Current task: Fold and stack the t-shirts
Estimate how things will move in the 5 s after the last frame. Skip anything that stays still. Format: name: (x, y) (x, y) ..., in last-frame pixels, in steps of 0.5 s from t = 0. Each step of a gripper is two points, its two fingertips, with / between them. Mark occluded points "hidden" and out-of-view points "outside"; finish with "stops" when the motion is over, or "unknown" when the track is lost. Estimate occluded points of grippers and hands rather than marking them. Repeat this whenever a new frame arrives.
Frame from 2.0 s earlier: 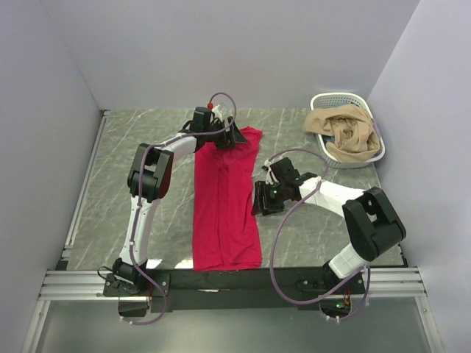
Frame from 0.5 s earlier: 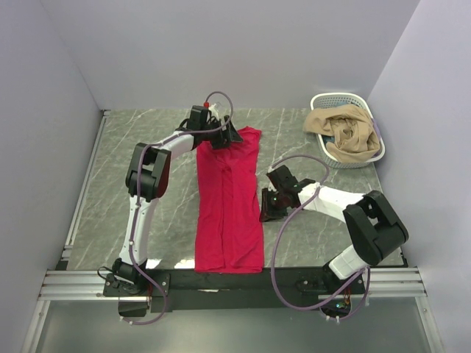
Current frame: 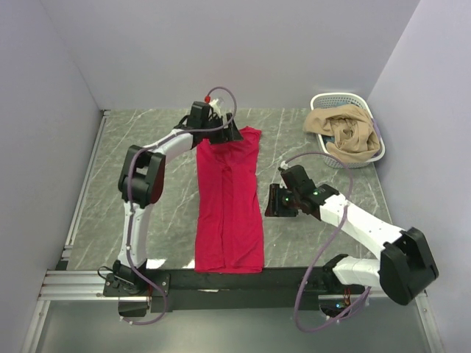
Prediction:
robot's left gripper: (228, 142)/(243, 139) (195, 157)/(215, 153) (193, 218)/(211, 211) (187, 243)/(208, 235) (188, 255)/(209, 247) (186, 270)/(209, 264) (198, 269)/(212, 265) (201, 273)/(201, 273) (213, 270)/(214, 270) (215, 239)/(217, 239) (211, 212)/(214, 211)
robot's right gripper: (266, 214)/(275, 214) (266, 221)/(276, 222) (266, 240)/(276, 241) (262, 261)/(272, 261) (258, 262)/(268, 262) (257, 263)/(267, 264) (260, 266)/(260, 266) (271, 266)/(271, 266) (268, 274)/(268, 274) (260, 239)/(260, 239) (263, 216)/(263, 216)

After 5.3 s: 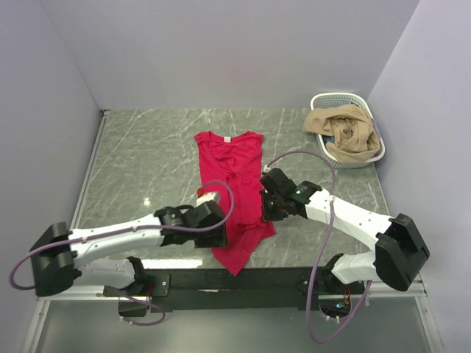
red t-shirt: (235, 199) (235, 199) (235, 199) (235, 199) (235, 199) (235, 199) (235, 204) (237, 210) stops
robot's left gripper: (214, 243)/(228, 243) (216, 264)/(232, 262) (212, 271)/(227, 269) (215, 262)/(230, 258) (221, 266)/(235, 262) (229, 267)/(230, 267) (224, 265)/(224, 265) (217, 276)/(218, 276) (213, 278)/(220, 277) (211, 271)/(223, 270) (207, 266)/(219, 263)
robot's right gripper: (263, 220)/(263, 220) (269, 225)/(269, 225) (271, 227)/(271, 227) (271, 227)/(271, 227) (273, 230)/(273, 230) (273, 230)/(273, 230) (271, 252)/(271, 252) (281, 272)/(281, 272) (278, 271)/(288, 270) (264, 261)/(274, 258) (245, 260)/(256, 256)

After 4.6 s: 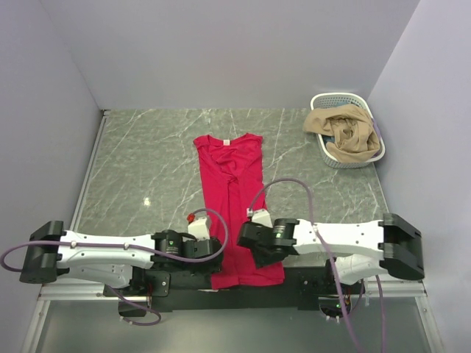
red t-shirt: (238, 212) (238, 212) (238, 212) (238, 212) (238, 213) (238, 213) (238, 213) (238, 212) (238, 211) (235, 197) (233, 187)
robot's left gripper: (210, 269)/(222, 267) (206, 265)/(218, 262) (202, 263)/(214, 259) (202, 263)/(214, 259) (202, 264)/(215, 260) (199, 262)/(215, 257) (198, 219)/(217, 210) (221, 168)/(238, 161) (230, 164)/(244, 158) (231, 149)/(245, 144) (224, 142)/(239, 137)
robot's right gripper: (259, 263)/(269, 260) (247, 261)/(258, 258) (256, 262)/(264, 260) (262, 265)/(262, 265) (264, 269)/(264, 269) (258, 270)/(279, 260) (267, 213)/(285, 213) (247, 174)/(263, 175) (258, 165)/(275, 166) (260, 162)/(278, 164) (262, 165)/(280, 166)

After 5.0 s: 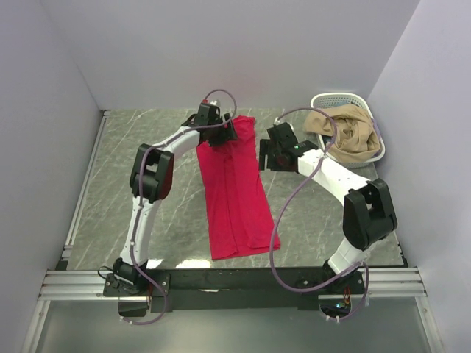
robot's left gripper: (224, 143)/(238, 139) (231, 133)/(249, 130) (205, 206)/(224, 200) (197, 228)/(215, 221) (209, 237)/(225, 230) (205, 255)/(222, 247) (216, 254)/(231, 246) (217, 254)/(217, 254) (211, 260)/(211, 260) (219, 246)/(219, 246) (210, 209)/(210, 209)
robot's right gripper: (262, 167)/(281, 168) (269, 184)/(287, 184) (271, 205)/(288, 207) (268, 218)/(285, 220) (267, 224)/(280, 227) (271, 240)/(283, 244) (267, 241)/(275, 243) (271, 242)/(271, 242) (268, 259)/(268, 259) (263, 242)/(263, 242) (258, 212)/(258, 212)

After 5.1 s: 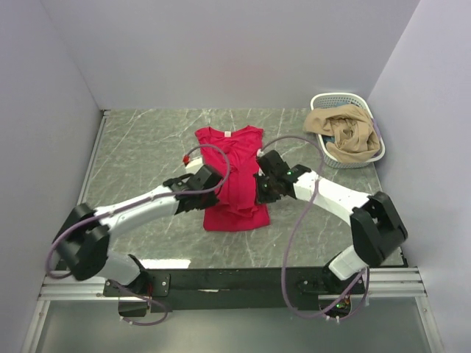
robot's left gripper: (213, 201)/(213, 201) (214, 188)/(214, 188) (212, 184)/(212, 184) (195, 167)/(216, 159) (208, 168)/(229, 162) (212, 191)/(233, 185) (219, 189)/(239, 183) (218, 180)/(238, 173) (208, 152)/(229, 145) (196, 191)/(216, 184) (205, 215)/(223, 207)
robot's right gripper: (256, 203)/(256, 203) (255, 186)/(255, 186) (258, 176)/(258, 176) (257, 167)/(271, 168) (248, 171)/(261, 171) (244, 186)/(257, 186) (240, 185)/(253, 185) (239, 178)/(252, 179) (246, 153)/(260, 153) (263, 183)/(278, 184) (262, 200)/(275, 201)

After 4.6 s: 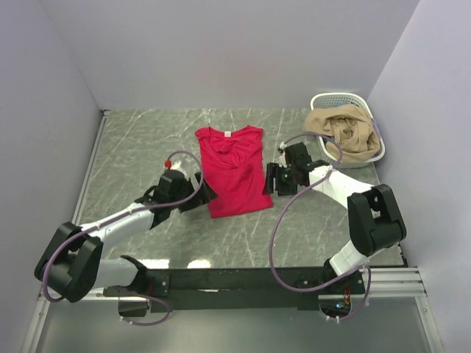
red t-shirt: (234, 172) (234, 172) (234, 172) (235, 176) (236, 178) (238, 180) (237, 182) (235, 190) (234, 195) (235, 187) (234, 181)
robot's left gripper: (198, 203)/(217, 195) (206, 215)/(224, 207) (215, 212)/(231, 206) (213, 220)/(220, 218) (209, 225)/(209, 225) (207, 224)/(222, 220) (225, 225)/(225, 225) (211, 232)/(211, 232) (203, 239)/(203, 239) (207, 201)/(208, 201) (208, 166)/(208, 166)
robot's right gripper: (263, 192)/(277, 194) (261, 198)/(274, 200) (261, 200)/(270, 202) (265, 210)/(265, 210) (270, 212)/(270, 212) (272, 214)/(272, 214) (272, 215)/(272, 215) (265, 225)/(265, 225) (265, 235)/(265, 235) (265, 197)/(265, 197) (258, 161)/(258, 161)

